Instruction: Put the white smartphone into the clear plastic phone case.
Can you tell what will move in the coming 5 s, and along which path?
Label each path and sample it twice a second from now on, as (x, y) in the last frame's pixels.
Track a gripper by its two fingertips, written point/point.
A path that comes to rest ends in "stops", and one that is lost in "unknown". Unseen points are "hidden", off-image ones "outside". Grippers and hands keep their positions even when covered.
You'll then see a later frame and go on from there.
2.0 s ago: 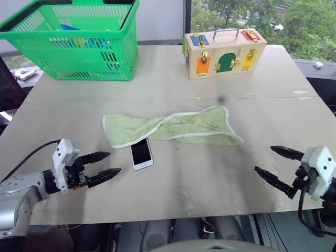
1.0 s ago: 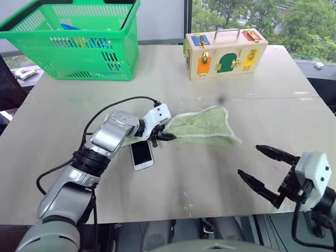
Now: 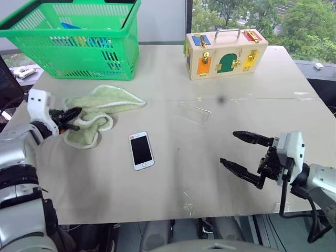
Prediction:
green towel: (98, 113) (110, 117) (117, 117) (88, 113) (90, 109) (102, 112) (96, 116) (92, 118) stops
left gripper: (81, 109)/(82, 110) (118, 124)/(120, 124) (125, 135)/(128, 136) (72, 108)/(74, 109) (110, 127)/(113, 128) (94, 108)/(104, 113) (77, 106)/(82, 108) (85, 117)/(88, 120) (122, 146)/(126, 159) (131, 152)/(133, 164) (134, 149)/(136, 170)
right gripper: (233, 133)/(220, 160) (224, 137)/(211, 162) (214, 134)/(201, 160) (213, 134)/(201, 160) (212, 133)/(201, 160) (213, 135)/(201, 162) (212, 135)/(200, 161) (212, 134)/(200, 161) (212, 134)/(201, 160) (214, 135)/(202, 162) (216, 132)/(204, 159)

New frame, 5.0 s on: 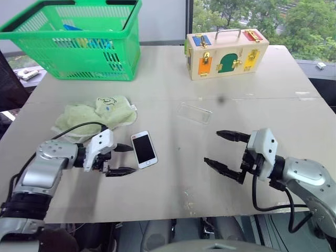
green towel: (93, 119) (108, 115) (101, 117) (95, 119) (91, 120) (91, 120) (91, 120) (95, 118) stops
white smartphone: (144, 150) (166, 145) (166, 144) (165, 144) (166, 143) (164, 143) (165, 143) (208, 149) (227, 141) (226, 136) (225, 137)
clear plastic phone case: (194, 113) (204, 114) (199, 114) (194, 114) (191, 114) (189, 113) (191, 114) (196, 113) stops
left gripper: (134, 149)/(136, 170) (156, 145)/(161, 163) (159, 146)/(162, 159) (163, 147)/(164, 155) (152, 143)/(154, 154) (133, 145)/(139, 163) (130, 139)/(138, 159) (136, 134)/(145, 154) (145, 125)/(153, 144) (164, 117)/(171, 135) (192, 109)/(196, 128)
right gripper: (216, 132)/(204, 159) (218, 132)/(206, 157) (212, 131)/(200, 154) (206, 130)/(194, 151) (195, 131)/(183, 149) (177, 139)/(166, 156) (174, 139)/(166, 154) (215, 142)/(210, 160) (233, 133)/(229, 152) (239, 127)/(234, 148) (250, 124)/(240, 150)

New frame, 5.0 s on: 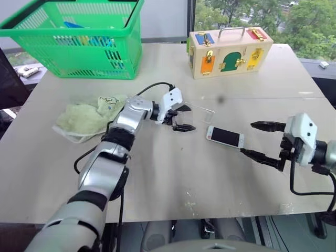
white smartphone: (225, 137) (224, 137) (223, 137) (223, 137) (225, 137) (225, 137) (224, 136) (224, 135) (195, 132) (191, 137) (188, 143)
clear plastic phone case: (197, 113) (185, 116) (174, 119) (173, 136) (184, 146) stops
left gripper: (192, 109)/(196, 128) (182, 117)/(185, 128) (172, 124)/(173, 128) (173, 144)/(174, 146) (185, 154)/(186, 156) (172, 141)/(174, 162) (160, 135)/(165, 155) (160, 131)/(167, 150) (151, 138)/(159, 154) (148, 144)/(155, 160) (145, 149)/(152, 167)
right gripper: (250, 124)/(240, 150) (249, 129)/(235, 153) (247, 133)/(230, 156) (243, 133)/(230, 155) (239, 130)/(229, 153) (230, 128)/(223, 146) (229, 127)/(223, 144) (228, 129)/(223, 144) (201, 124)/(197, 142) (196, 129)/(193, 148) (192, 134)/(189, 153)

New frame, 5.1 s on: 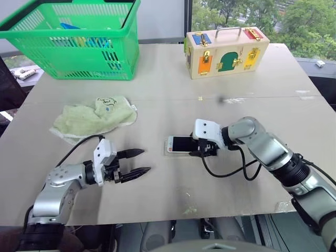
white smartphone: (187, 144) (189, 146) (189, 148) (190, 149) (190, 153) (190, 153) (189, 154) (189, 154) (188, 154) (186, 154) (184, 151)
clear plastic phone case: (183, 148) (183, 149) (183, 150) (184, 151) (184, 155) (184, 155) (183, 156) (183, 156) (182, 156) (182, 156) (182, 153)
left gripper: (145, 151)/(151, 168) (145, 151)/(151, 169) (146, 151)/(152, 169) (146, 150)/(152, 167) (148, 148)/(154, 165) (154, 144)/(160, 162) (157, 145)/(162, 163) (159, 152)/(161, 160) (160, 157)/(160, 159) stops
right gripper: (191, 135)/(188, 154) (192, 136)/(192, 155) (193, 138)/(193, 156) (192, 138)/(193, 157) (191, 137)/(191, 155) (187, 145)/(186, 147) (182, 151)/(182, 153) (188, 145)/(188, 148) (206, 148)/(206, 150) (209, 154)/(209, 157) (205, 153)/(205, 155)

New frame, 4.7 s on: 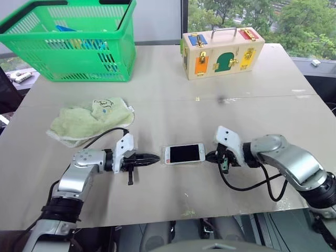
white smartphone: (185, 153) (184, 149) (184, 145) (184, 142) (183, 142) (182, 142) (180, 143) (178, 143) (178, 145) stops
clear plastic phone case: (182, 155) (182, 151) (182, 147) (184, 143) (183, 143) (182, 143) (180, 144) (178, 144) (178, 146) stops
left gripper: (160, 157)/(160, 159) (161, 154)/(162, 156) (163, 151)/(163, 153) (164, 147)/(165, 149) (163, 146)/(163, 148) (162, 146)/(163, 148) (167, 142)/(168, 144) (176, 143)/(177, 145) (175, 146)/(175, 148) (173, 148)/(174, 150) (171, 145)/(173, 148)
right gripper: (205, 156)/(205, 158) (204, 151)/(204, 153) (203, 145)/(203, 148) (203, 141)/(203, 143) (203, 138)/(203, 140) (201, 137)/(201, 139) (197, 138)/(197, 139) (195, 131)/(195, 133) (194, 138)/(194, 140) (192, 146)/(192, 148) (191, 145)/(190, 148)

